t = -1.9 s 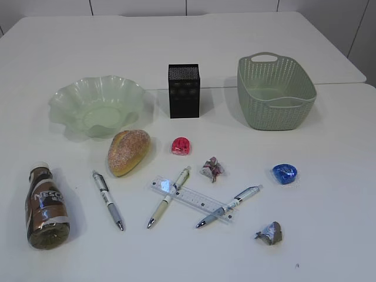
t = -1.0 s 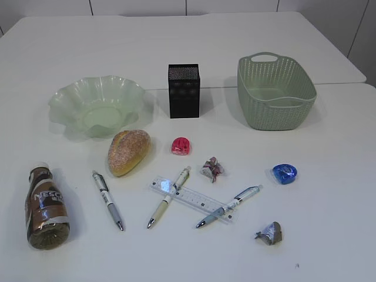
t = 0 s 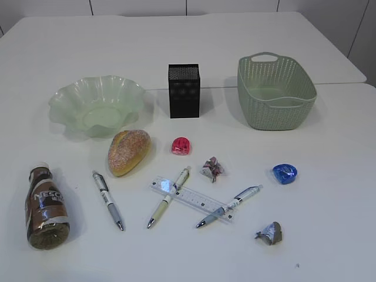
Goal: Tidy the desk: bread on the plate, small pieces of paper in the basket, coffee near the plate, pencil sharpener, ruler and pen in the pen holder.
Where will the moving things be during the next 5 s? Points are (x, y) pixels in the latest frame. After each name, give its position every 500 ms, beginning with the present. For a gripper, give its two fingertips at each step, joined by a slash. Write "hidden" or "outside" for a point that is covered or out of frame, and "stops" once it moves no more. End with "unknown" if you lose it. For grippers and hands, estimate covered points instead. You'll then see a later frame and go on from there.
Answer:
robot's left gripper: outside outside outside outside/(14, 108) (76, 105)/(109, 110) (96, 132)/(126, 138) (109, 133)/(137, 138) (114, 143)/(141, 149) (121, 151)/(147, 157) (128, 153)/(140, 155) (131, 160)/(142, 161)

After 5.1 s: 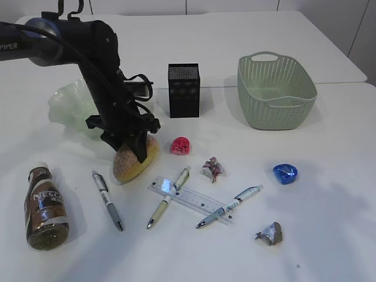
bread roll: (136, 158) (148, 107) (121, 82) (92, 74) (92, 86) (120, 98) (121, 101) stops
robot's left gripper: (134, 158)/(145, 159) (145, 108)/(156, 109) (115, 83)/(126, 82) (88, 76)/(100, 75) (87, 87)/(107, 85) (83, 90)/(110, 87) (33, 39)/(64, 37) outside outside stops
robot's right gripper: outside outside outside outside outside outside outside (372, 167)/outside (362, 173)/outside (322, 196)/(352, 195) (298, 196)/(325, 198)

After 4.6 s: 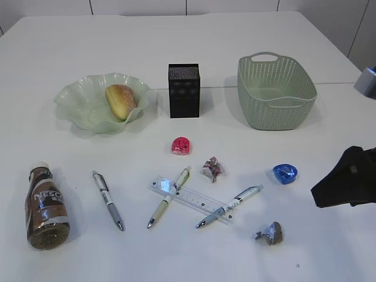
grey-brown crumpled paper: (270, 234) (270, 234) (270, 234) (270, 234) (270, 234) (270, 234) (270, 234) (270, 234) (269, 235) (272, 238) (279, 240)
robot's right gripper: (317, 201)/(346, 199) (298, 193)/(325, 192) (297, 210)/(327, 196) (272, 226)/(300, 210) (263, 233)/(290, 218) (258, 233)/(285, 218) (255, 244)/(281, 229) (256, 245)/(283, 231) (255, 244)/(282, 230) (262, 240)/(275, 233) (268, 247)/(281, 239)

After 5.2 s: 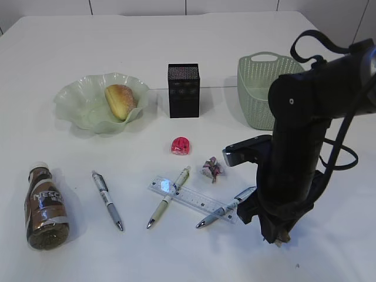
grey-brown crumpled paper: (279, 236) (263, 155) (253, 81) (267, 50) (285, 60) (283, 67) (270, 95) (272, 105) stops
robot's right gripper: (268, 241)/(281, 234) (239, 166)/(253, 161) (246, 74)/(261, 69) (262, 49)/(277, 45) (275, 72)/(287, 69) (273, 69)/(285, 67) (273, 62)/(290, 60) (277, 74)/(295, 72) (258, 66)/(276, 66) (219, 88)/(237, 86) (198, 126)/(225, 118)

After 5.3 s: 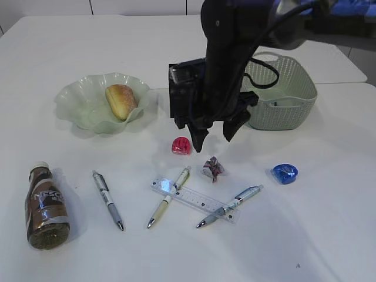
pink and white crumpled paper: (212, 169) (212, 169) (212, 169) (212, 169) (213, 169) (213, 167) (209, 148) (220, 104) (246, 76) (264, 79) (281, 85)
robot's right gripper: (198, 147)/(225, 138) (199, 166)/(225, 157) (201, 177)/(226, 167) (201, 177)/(226, 167) (210, 173)/(219, 170) (215, 171)/(216, 171) (208, 152)/(209, 152) (214, 106)/(215, 106) (272, 66)/(273, 66) (286, 74)/(287, 74) (273, 75)/(289, 75)

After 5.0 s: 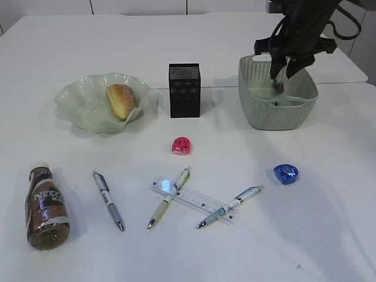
pink and white crumpled paper: (280, 82) (283, 104) hidden hidden hidden hidden hidden hidden hidden hidden hidden
robot's left gripper: outside outside outside outside outside outside/(29, 145) (9, 169)/(47, 159) (18, 178)/(54, 167) (23, 194)/(58, 183) (28, 205)/(61, 196) (36, 204)/(52, 200)
robot's right gripper: (274, 75)/(289, 75) (275, 77)/(295, 76) outside (365, 20)/outside outside outside outside outside outside outside outside

